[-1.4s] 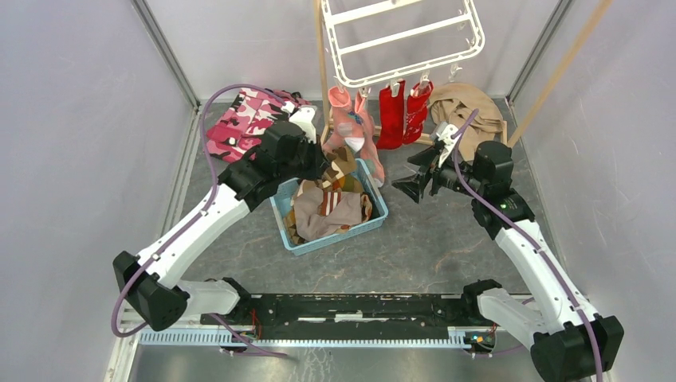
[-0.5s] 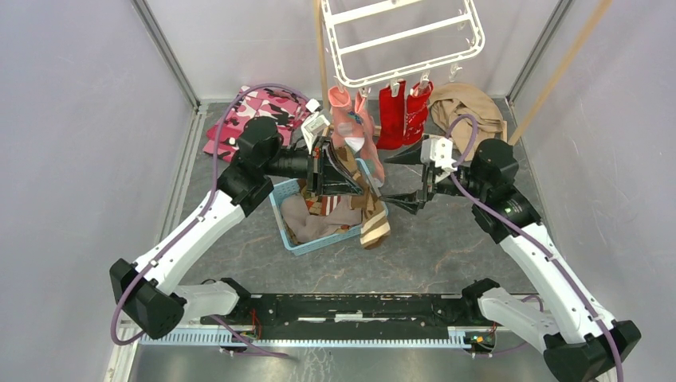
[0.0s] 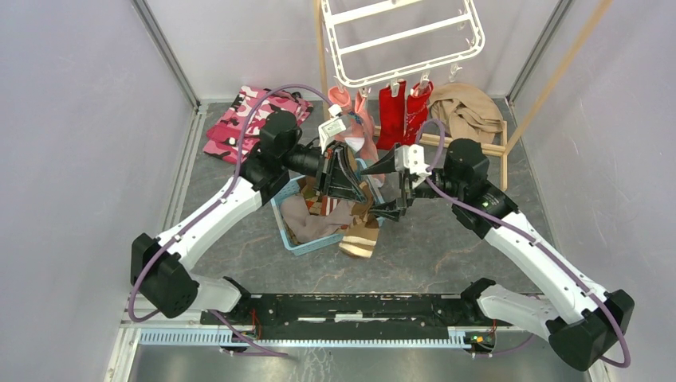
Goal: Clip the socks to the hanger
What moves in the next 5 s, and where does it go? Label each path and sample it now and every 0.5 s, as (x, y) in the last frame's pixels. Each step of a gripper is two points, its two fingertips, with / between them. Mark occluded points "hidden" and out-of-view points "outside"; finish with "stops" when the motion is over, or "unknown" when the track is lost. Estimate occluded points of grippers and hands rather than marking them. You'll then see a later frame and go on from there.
brown striped sock: (361, 226) (362, 219) (363, 212) (364, 205) (364, 199) (365, 198) (365, 197) (362, 194) (365, 199) (366, 199) (367, 194)
robot's left gripper: (367, 200)/(367, 200) (369, 200)/(369, 200) (363, 181)/(361, 189) (334, 178)/(340, 207) (350, 169)/(362, 197) (354, 168)/(362, 186) (358, 175)/(359, 177) (354, 179)/(354, 179) (358, 185)/(358, 185) (357, 176)/(357, 176) (359, 168)/(359, 168)
robot's right gripper: (360, 208)/(360, 174) (356, 206)/(355, 183) (357, 196)/(357, 196) (362, 187)/(362, 187) (359, 186)/(359, 186) (360, 186)/(360, 186) (360, 186)/(360, 186) (367, 192)/(371, 170) (365, 188)/(366, 164) (365, 173)/(365, 173) (370, 171)/(377, 150)

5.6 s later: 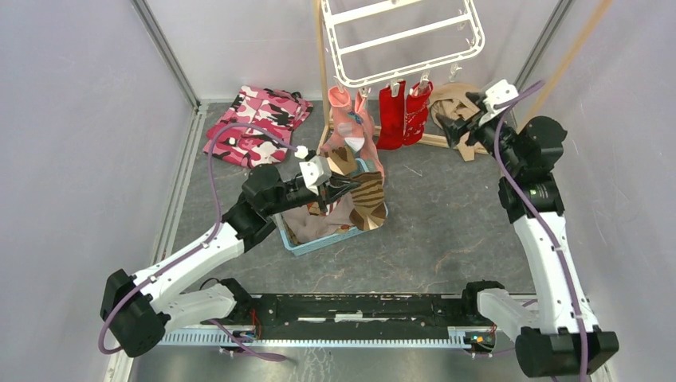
brown striped sock: (368, 199) (367, 197) (366, 195) (367, 192) (373, 188) stops
robot's left gripper: (361, 182)/(361, 182) (354, 182)/(354, 182) (359, 177)/(359, 177) (365, 168)/(365, 168) (370, 165)/(370, 165) stops
robot's right gripper: (439, 113)/(467, 93) (471, 89)/(485, 76) (459, 87)/(468, 70) (445, 90)/(455, 68) (440, 78)/(451, 53) (438, 80)/(447, 58) stops

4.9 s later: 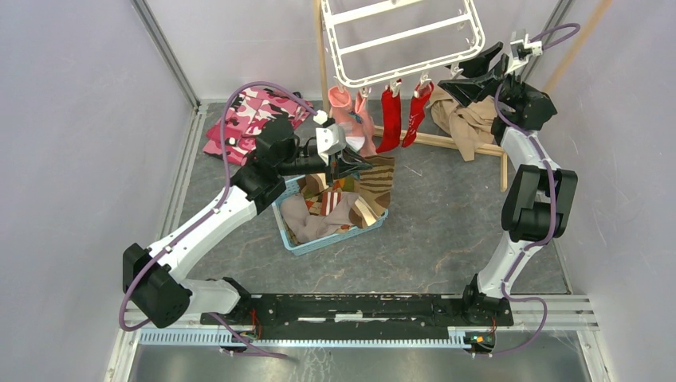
brown striped sock: (374, 189) (375, 188) (376, 188) (377, 187) (388, 174) (404, 153) (412, 142) (414, 134) (419, 134) stops
robot's left gripper: (373, 165)/(373, 165) (372, 166)/(372, 166) (373, 165)/(373, 165) (373, 165)/(373, 165) (391, 147)/(391, 147) (408, 125)/(408, 125) (417, 113)/(417, 113) (423, 110)/(423, 110) (427, 109)/(427, 109) stops
robot's right gripper: (440, 81)/(446, 63) (442, 76)/(448, 57) (444, 73)/(447, 61) (444, 70)/(446, 64) (439, 72)/(441, 66) (428, 75)/(431, 70) stops

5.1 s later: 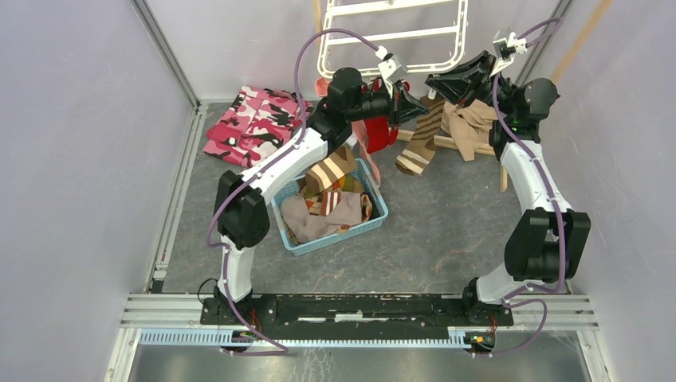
brown striped sock: (421, 136) (419, 136) (413, 134) (407, 140) (402, 149) (402, 144) (402, 140) (408, 134) (412, 130) (414, 129) (415, 135)
robot's left gripper: (428, 109)/(428, 109) (424, 107)/(424, 107) (419, 106)/(419, 106) (410, 118)/(410, 118) (411, 125)/(411, 125) (410, 117)/(410, 117) (414, 106)/(414, 106) (417, 105)/(417, 105) (421, 97)/(421, 97) (425, 99)/(425, 99) (424, 98)/(425, 105)
robot's right gripper: (427, 79)/(429, 75) (425, 80)/(427, 76) (425, 81)/(426, 77) (424, 83)/(426, 79) (423, 84)/(424, 80) (423, 85)/(424, 80) (423, 85)/(424, 80) (423, 85)/(424, 81) (423, 85)/(424, 81) (422, 88)/(425, 78) (427, 96)/(434, 78)

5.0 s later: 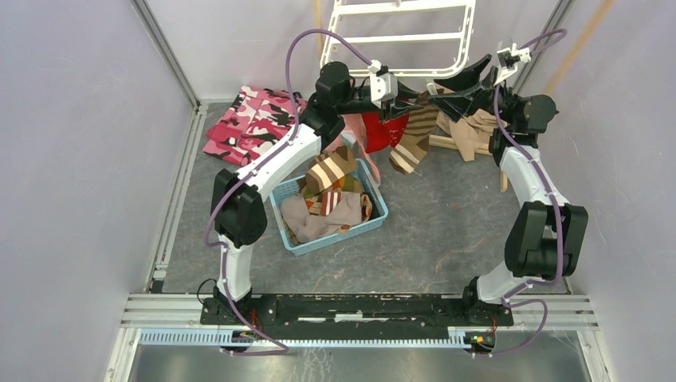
brown striped sock: (415, 135) (428, 125) (437, 114) (435, 117) (435, 119) (435, 116) (436, 117) (436, 117) (437, 117) (449, 126) (467, 138)
white clip hanger: (400, 27) (397, 27) (400, 31) (399, 31) (398, 31) (398, 31) (398, 31) (398, 31) (403, 31) (425, 32) (453, 34)
robot's left gripper: (424, 98)/(425, 106) (416, 101)/(419, 114) (388, 110)/(393, 131) (332, 138)/(348, 160) (315, 158)/(333, 167) (314, 130)/(330, 135) (315, 105)/(330, 108) (314, 105)/(328, 108) (314, 104)/(328, 107) (314, 105)/(328, 108) (328, 102)/(334, 103)
robot's right gripper: (428, 96)/(435, 78) (435, 104)/(449, 85) (443, 129)/(463, 115) (437, 150)/(458, 139) (439, 146)/(461, 138) (457, 105)/(480, 99) (483, 39)/(502, 43) (473, 42)/(482, 48) (476, 41)/(479, 43) (502, 51)/(504, 54) (522, 63)/(524, 65)

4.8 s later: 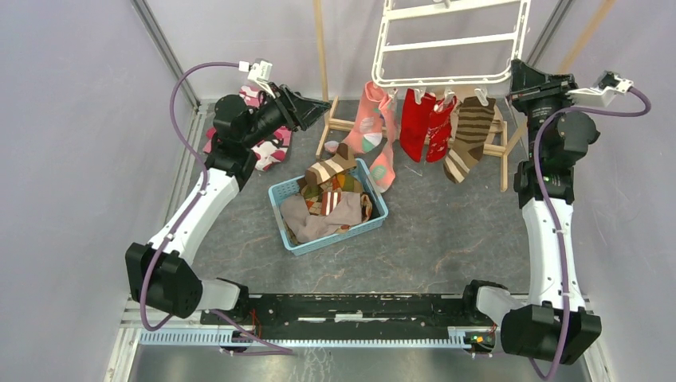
brown striped sock: (468, 138) (464, 139) (462, 138) (452, 139) (430, 138) (409, 140) (424, 138) (407, 133) (419, 142) stops
light blue basket: (328, 207) (328, 207) (328, 207) (328, 207) (328, 207) (328, 207) (328, 207) (328, 207) (328, 207) (331, 198) (332, 193)
robot's left gripper: (320, 102)/(329, 104) (352, 109)/(355, 109) (366, 104)/(369, 104) (371, 97)/(373, 98) (368, 72)/(371, 72) (350, 52)/(353, 52) (332, 51)/(335, 51) (294, 92)/(307, 95) (319, 148)/(334, 153) (328, 143)/(343, 148) (334, 162)/(345, 166)
robot's right gripper: (520, 61)/(521, 63) (518, 68)/(520, 71) (515, 71)/(516, 73) (505, 75)/(507, 77) (474, 85)/(476, 88) (418, 97)/(423, 101) (406, 91)/(413, 95) (400, 99)/(422, 97) (409, 128)/(437, 120) (411, 138)/(441, 129) (411, 141)/(441, 132)

